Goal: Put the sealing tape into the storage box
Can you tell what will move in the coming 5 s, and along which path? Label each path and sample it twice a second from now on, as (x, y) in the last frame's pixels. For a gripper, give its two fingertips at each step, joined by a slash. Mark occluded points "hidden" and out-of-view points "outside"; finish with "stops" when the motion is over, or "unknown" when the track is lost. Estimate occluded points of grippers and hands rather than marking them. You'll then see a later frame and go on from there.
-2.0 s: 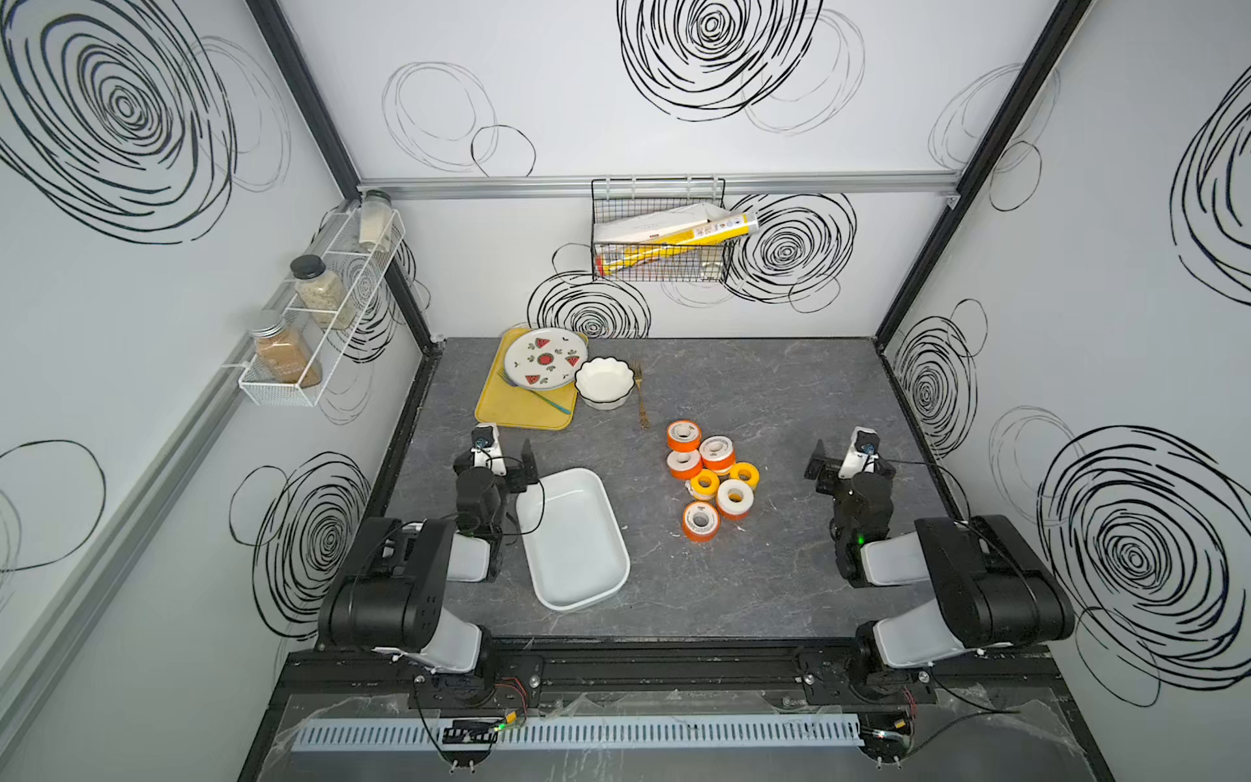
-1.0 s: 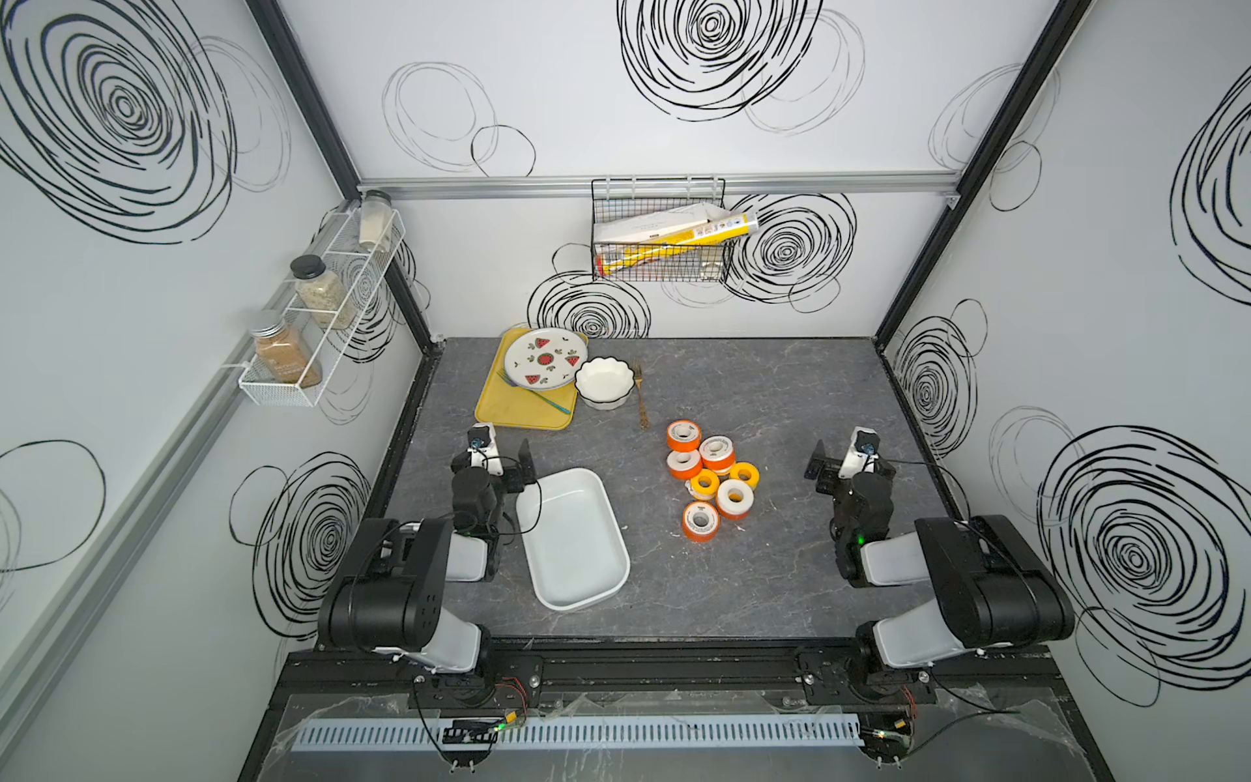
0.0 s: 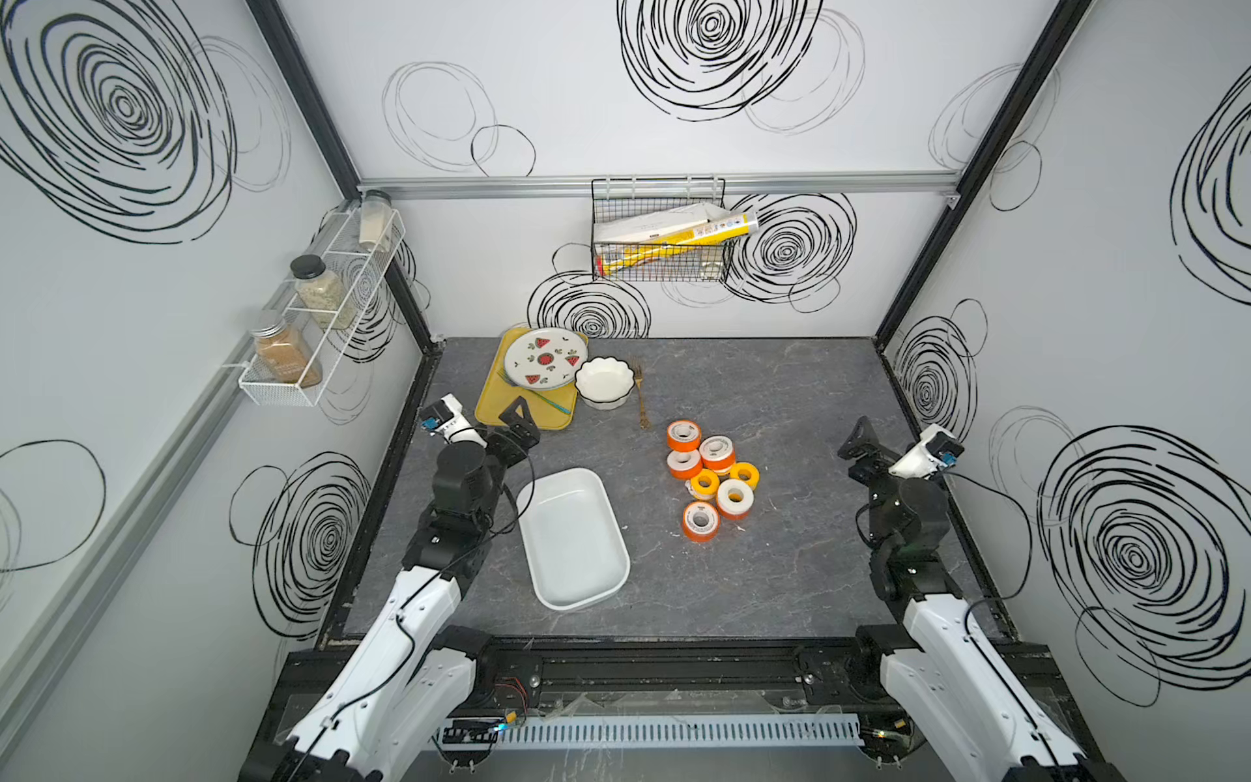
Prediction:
white storage box: (573, 538) (573, 538) (573, 538) (573, 538) (578, 533) (594, 520) (618, 491) stops
robot's left gripper: (483, 425)/(522, 400) (466, 444)/(516, 425) (477, 465)/(523, 447) (512, 507)/(548, 488) (525, 548)/(548, 536) (548, 523)/(552, 521) (573, 486)/(576, 486) (558, 484)/(586, 482) (546, 460)/(585, 452) (520, 459)/(564, 455) (507, 463)/(551, 457)
robot's right gripper: (860, 418)/(908, 443) (825, 464)/(863, 478) (813, 472)/(852, 487) (809, 474)/(848, 489) (808, 472)/(848, 487) (808, 473)/(847, 488) (808, 473)/(847, 488) (808, 472)/(847, 488) (810, 472)/(849, 488) (814, 469)/(852, 486) (763, 445)/(802, 449)

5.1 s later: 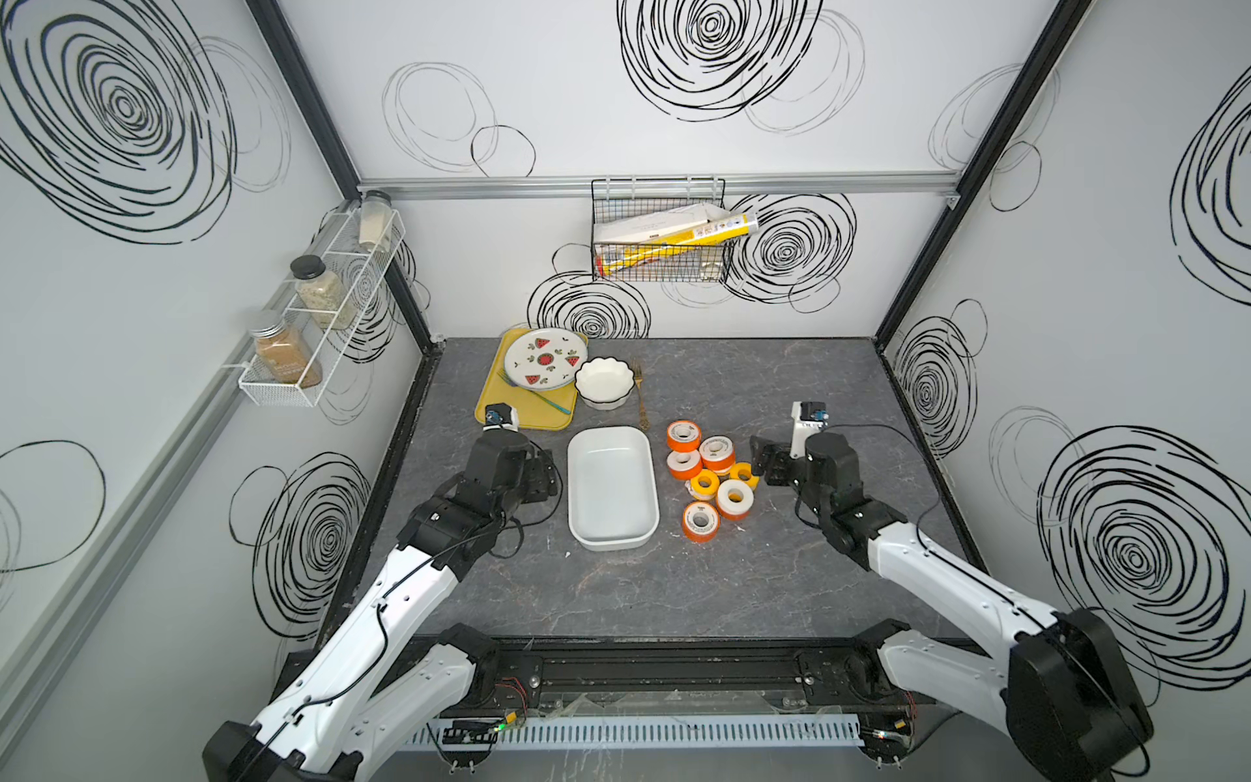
orange and white tape roll: (684, 434) (684, 434) (684, 434) (684, 434) hidden hidden hidden hidden (655, 428) (609, 466) (606, 469)
robot's right gripper: (751, 439)/(790, 441) (681, 416)/(723, 408) (664, 429)/(705, 418) (662, 436)/(701, 425) (665, 439)/(697, 430) (667, 439)/(695, 430) (667, 436)/(695, 428) (669, 432)/(696, 424) (639, 433)/(666, 422) (595, 479)/(620, 463) (594, 479)/(619, 463)

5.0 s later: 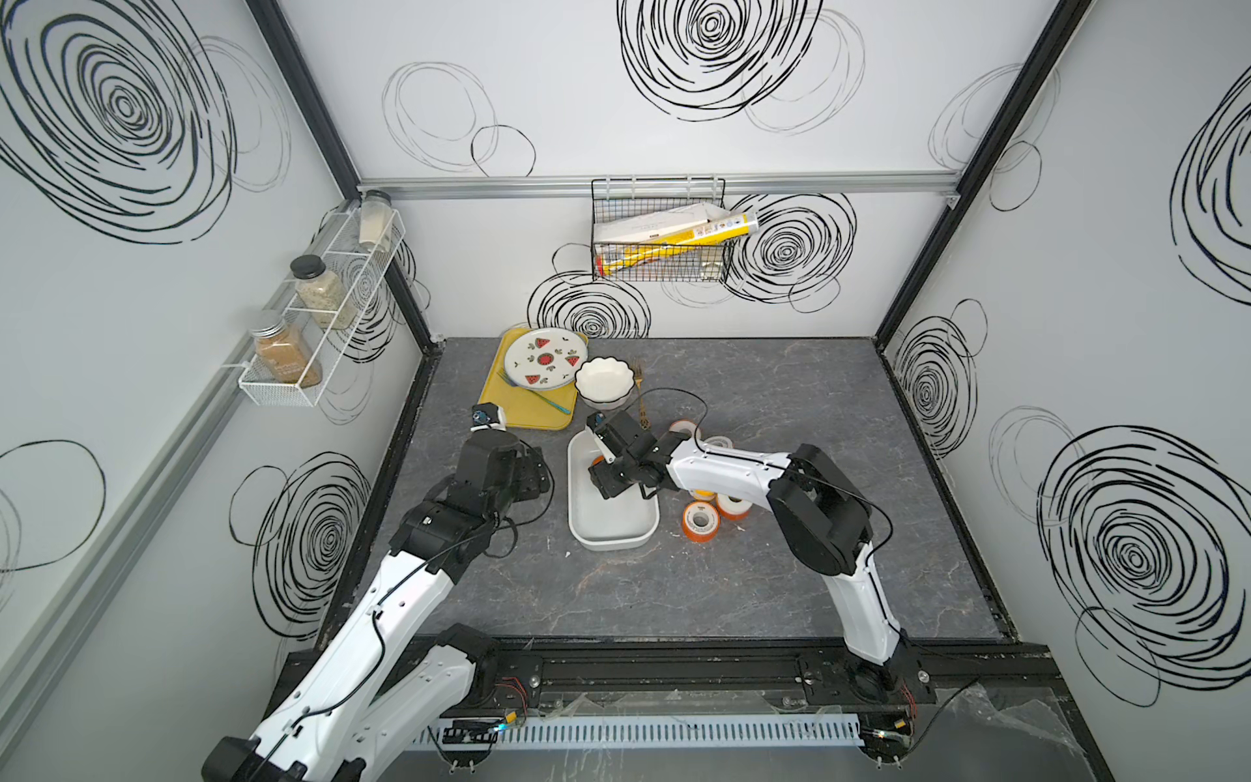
robot's left gripper: (496, 463)/(539, 455) (496, 463)/(540, 455) (497, 463)/(540, 455) (497, 463)/(540, 455) (497, 463)/(541, 456) (498, 463)/(541, 456) (498, 463)/(541, 456) (498, 463)/(541, 456) (499, 463)/(542, 456) (501, 464)/(545, 457) (548, 467)/(590, 468)
robot's right gripper: (594, 479)/(619, 463) (585, 466)/(617, 445) (592, 466)/(615, 450) (592, 476)/(593, 476) (582, 475)/(583, 475) (597, 465)/(599, 465) (600, 464)/(603, 463) (617, 434)/(628, 429) (740, 455)/(768, 453) (775, 475)/(819, 484) (780, 471)/(826, 485)

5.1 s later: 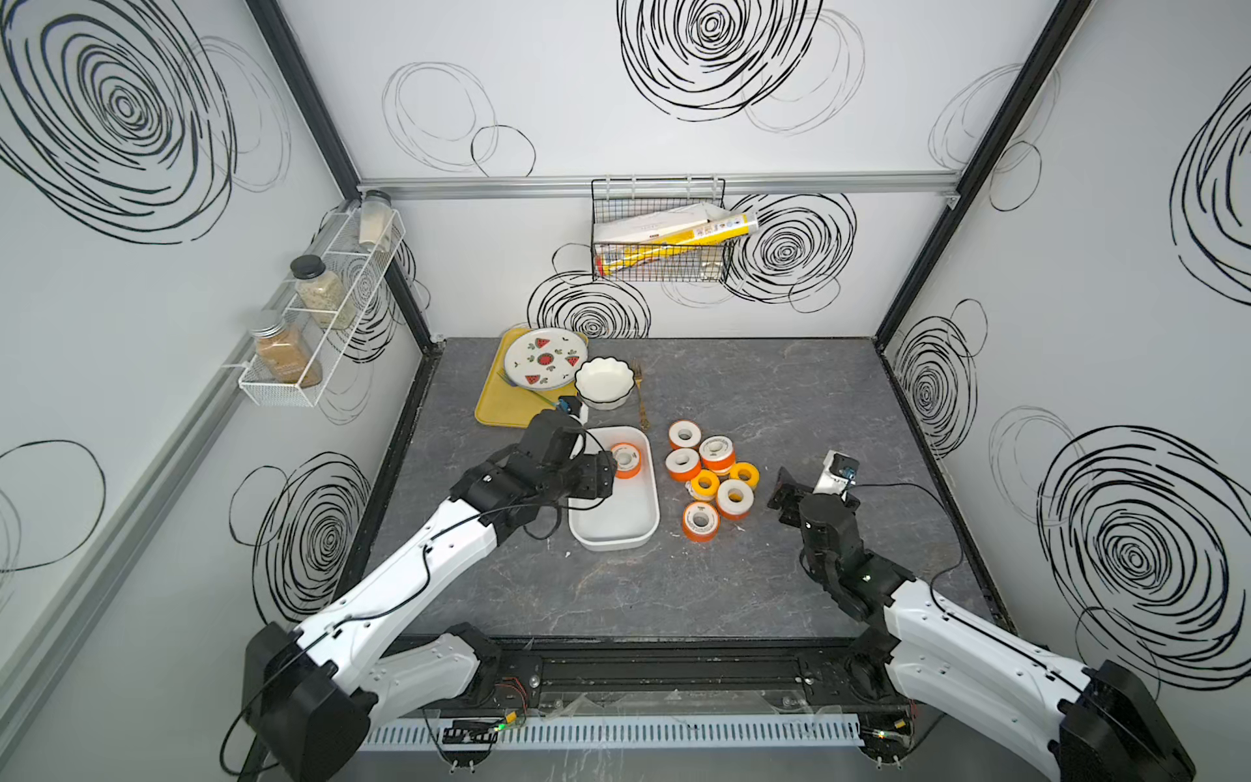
orange and white tape roll: (684, 463) (684, 463) (684, 463) (684, 463) (684, 463) (684, 463) (675, 475) (669, 483) stops
robot's left gripper: (575, 464)/(617, 467) (659, 441)/(703, 447) (688, 431)/(731, 437) (694, 442)/(735, 450) (699, 443)/(740, 451) (704, 441)/(746, 448) (705, 454)/(746, 462) (711, 453)/(747, 459) (710, 457)/(742, 463) (705, 443)/(737, 449) (663, 429)/(699, 435)

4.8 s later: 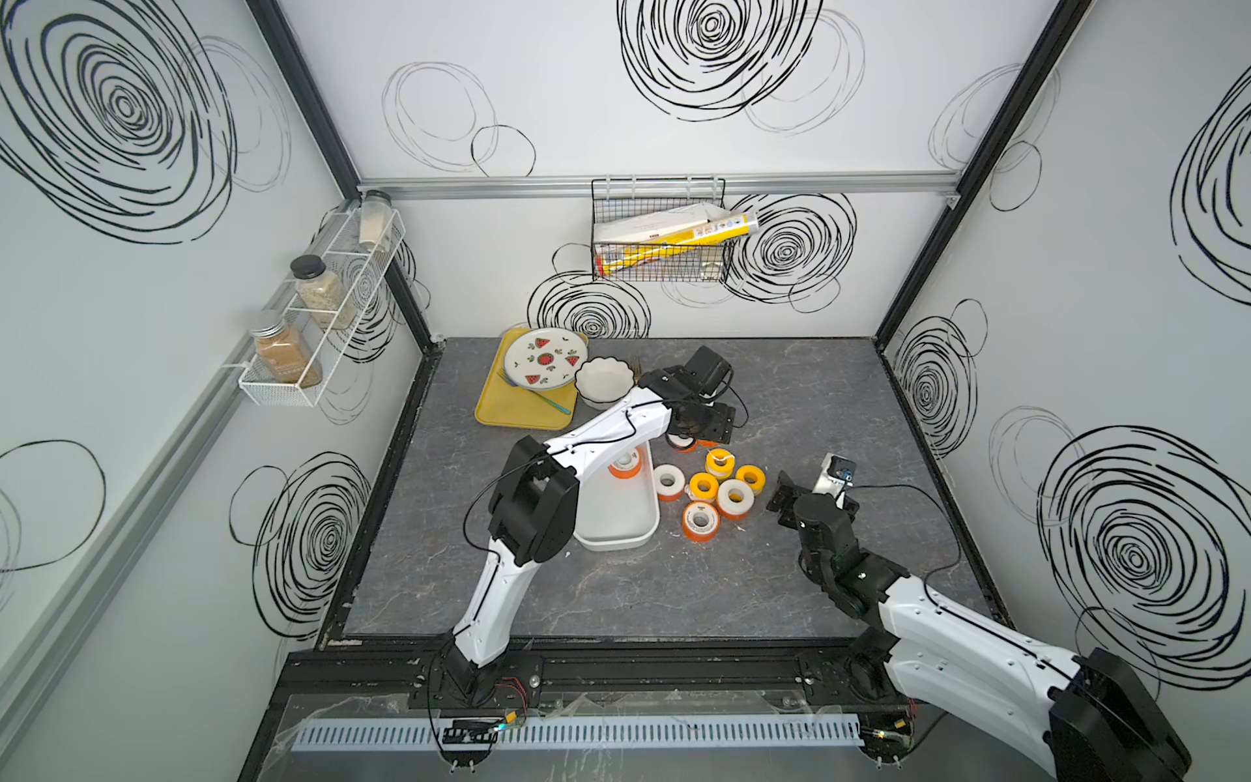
robot's left gripper: (696, 426)/(730, 432) (604, 453)/(641, 456) (581, 483)/(617, 484) (578, 483)/(622, 483) (597, 477)/(616, 477) (616, 494)/(623, 495) (616, 507)/(623, 508) (603, 501)/(612, 502) (602, 489)/(626, 491) (549, 444)/(588, 441) (529, 468)/(574, 465)
robot's right gripper: (781, 474)/(828, 489) (781, 474)/(828, 489) (781, 474)/(828, 489) (781, 474)/(828, 489) (781, 474)/(828, 489) (781, 474)/(828, 489) (781, 474)/(828, 489) (780, 474)/(827, 488) (780, 474)/(827, 488) (776, 474)/(824, 486) (713, 440)/(760, 437)

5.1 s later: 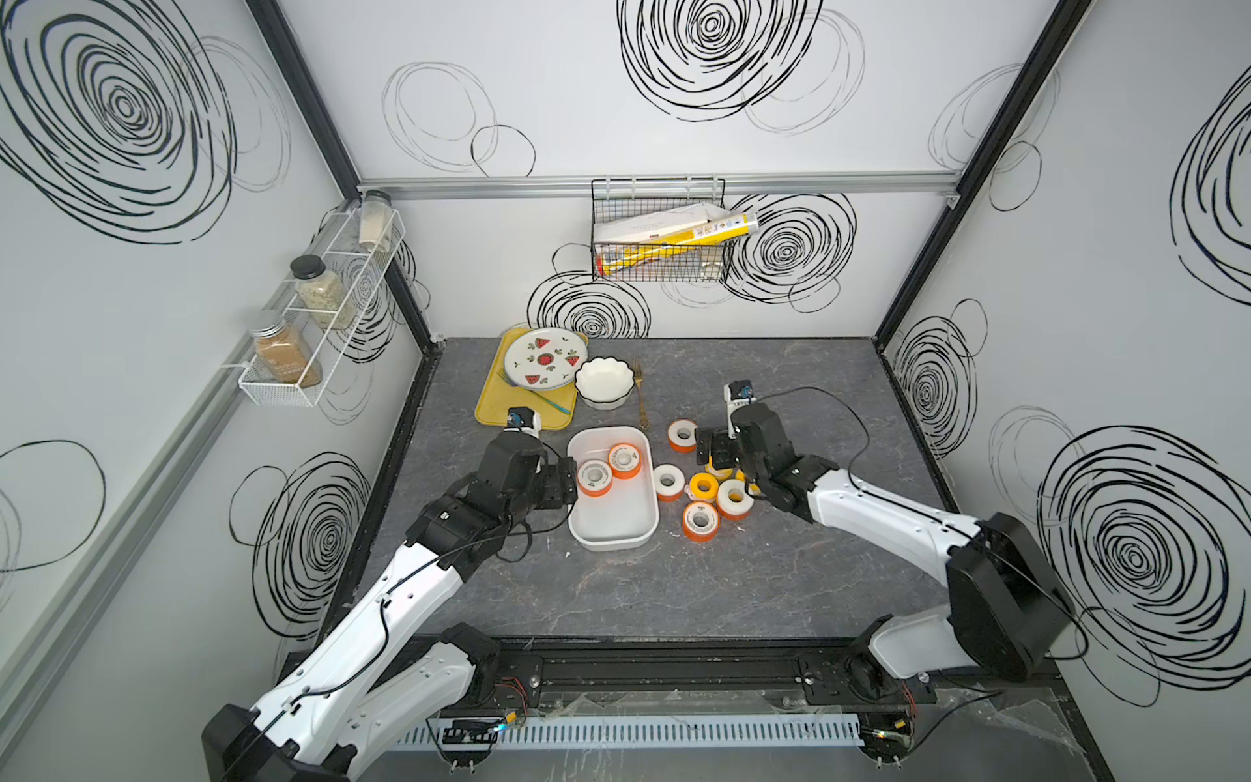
orange and white tape roll: (684, 436) (684, 436) (684, 436) hidden hidden hidden hidden hidden hidden (622, 508) (622, 508)
robot's right gripper: (696, 432)/(743, 427) (657, 428)/(698, 417) (664, 437)/(704, 427) (666, 441)/(700, 432) (664, 438)/(695, 430) (667, 434)/(697, 427) (659, 435)/(690, 426) (625, 478)/(655, 462) (611, 501)/(639, 482) (604, 499)/(639, 477) (630, 474)/(667, 453)

